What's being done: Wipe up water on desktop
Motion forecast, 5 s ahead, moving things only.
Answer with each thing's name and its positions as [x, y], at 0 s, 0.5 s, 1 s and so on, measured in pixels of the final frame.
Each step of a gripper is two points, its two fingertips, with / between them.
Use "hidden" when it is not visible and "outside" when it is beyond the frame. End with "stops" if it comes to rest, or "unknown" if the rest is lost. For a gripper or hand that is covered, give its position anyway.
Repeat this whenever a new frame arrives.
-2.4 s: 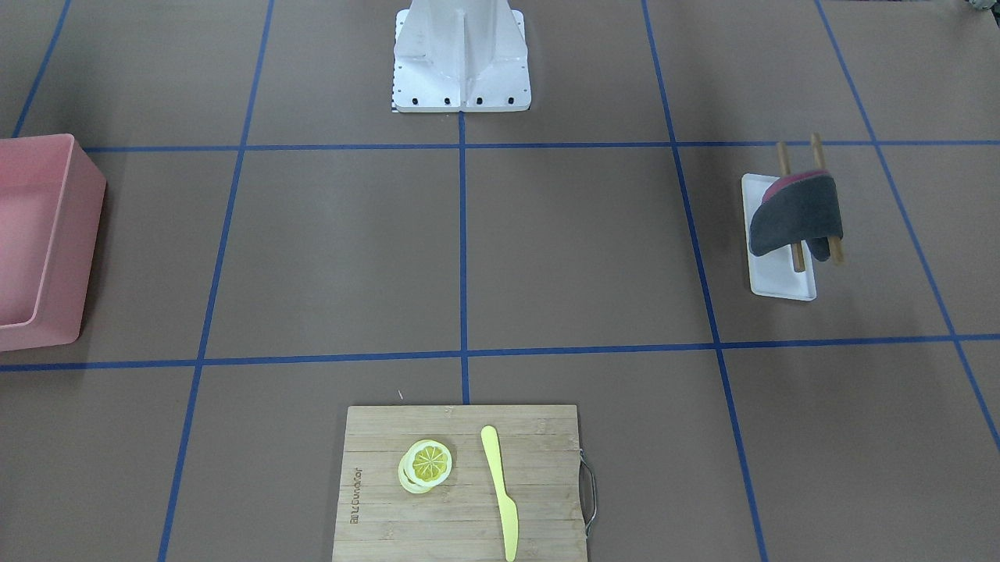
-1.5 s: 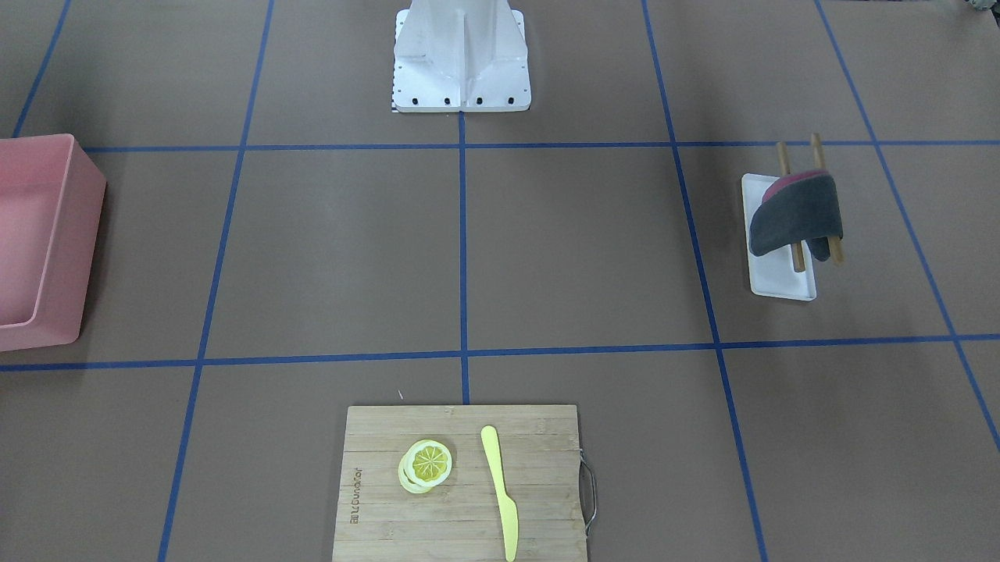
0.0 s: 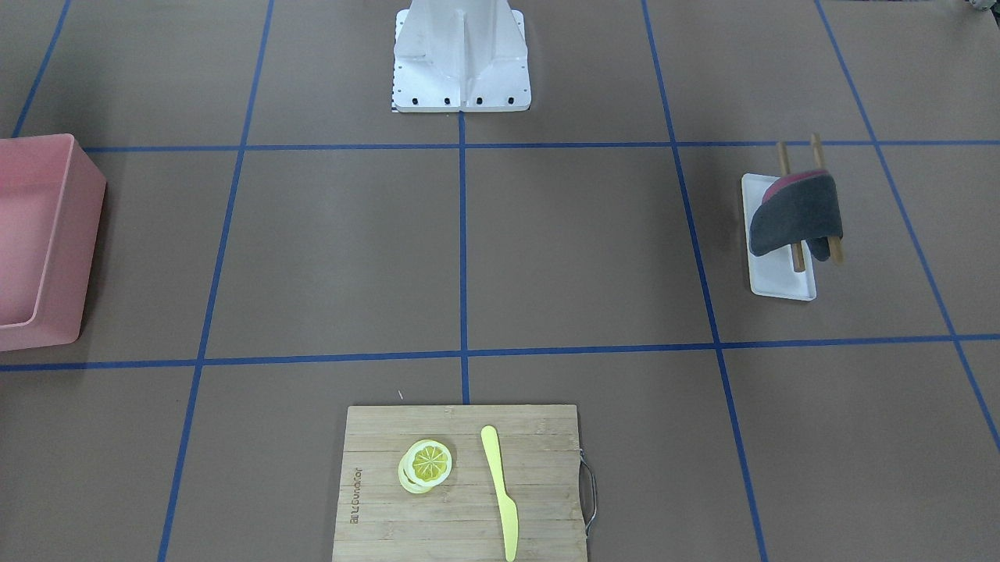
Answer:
robot's left gripper: outside outside [982, 226]/[925, 208] [906, 228]/[855, 212] [858, 232]/[819, 219] [838, 230]/[826, 226] [839, 230]/[827, 225] [843, 230]/[825, 224] [836, 227]/[834, 227] stops

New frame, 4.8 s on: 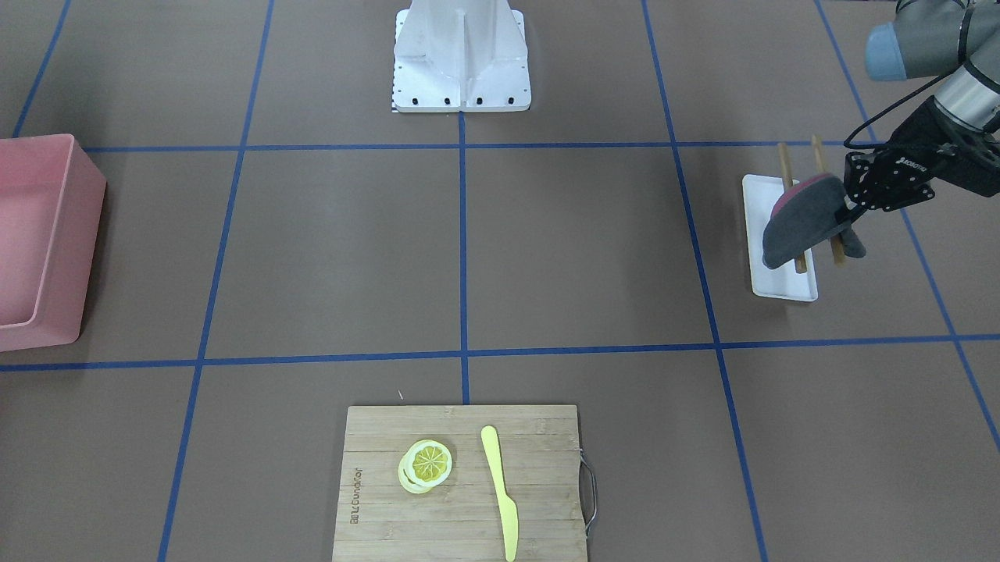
grey and pink cloth: [811, 220] [810, 233] [768, 249] [638, 270] [562, 259] [490, 245] [456, 230] [438, 212] [419, 193] [404, 185] [399, 197]
robot's left gripper: [840, 222]/[838, 222] [834, 229]/[832, 228] [791, 252]/[790, 252] [665, 262]/[664, 262] [552, 251]/[551, 252] [506, 236]/[505, 236] [458, 195]/[457, 195] [434, 161]/[433, 161] [434, 154]/[433, 154] [442, 160]/[440, 160] [507, 183]/[477, 182]
robot's right gripper: outside outside outside [22, 173]/outside [189, 188]/[121, 236] [336, 184]/[283, 226] [405, 178]/[361, 211] [412, 185]/[378, 211] [405, 192]/[379, 212] [391, 204]/[389, 205] [378, 213]/[376, 214]

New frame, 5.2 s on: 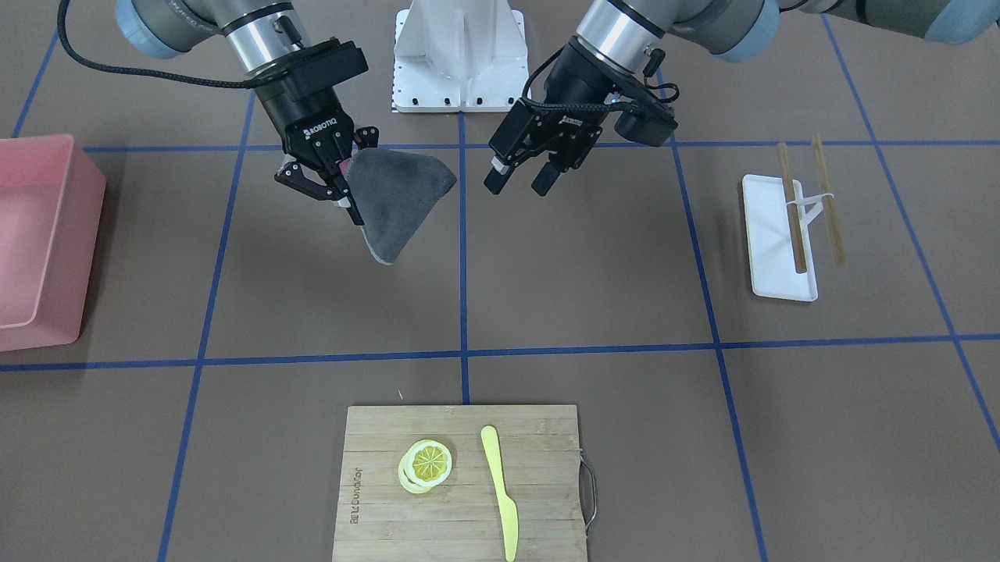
grey and pink cloth: [397, 201] [350, 233] [309, 257] [277, 265] [264, 250] [252, 233] [287, 236] [344, 248] [393, 257] [409, 251] [367, 242]
robot's left gripper: [533, 192]/[494, 188] [656, 223]/[603, 217] [836, 230]/[770, 220] outside/[977, 206] outside outside stops
robot's right gripper: [368, 220]/[366, 221] [318, 250]/[315, 251] [277, 266]/[275, 266] [245, 264]/[242, 265] [237, 248]/[235, 248] [222, 215]/[220, 215] [219, 216]/[217, 216] [285, 227]/[284, 227] [382, 238]/[381, 238] [410, 230]/[408, 231] [297, 208]/[295, 208]

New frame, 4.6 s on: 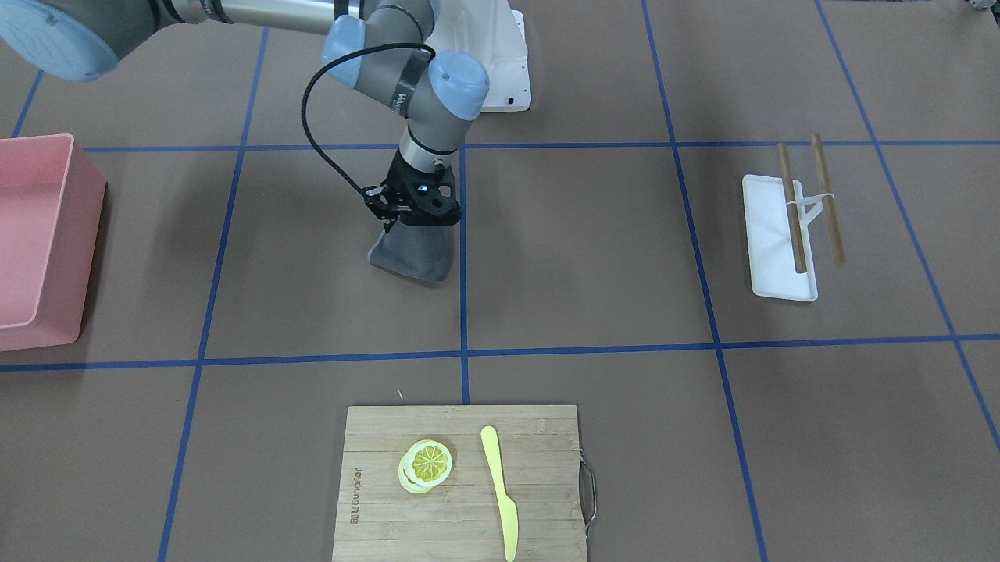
grey and pink cloth: [412, 250] [354, 239] [295, 229] [311, 224] [409, 227] [384, 219] [246, 203] [106, 188] [30, 180] hidden hidden
robot's right gripper: [390, 229]/[389, 229] [274, 204]/[272, 204] [210, 198]/[208, 198] [289, 202]/[288, 202] [425, 218]/[423, 218] [368, 195]/[366, 195] [252, 190]/[250, 190] [94, 182]/[91, 183] outside outside outside

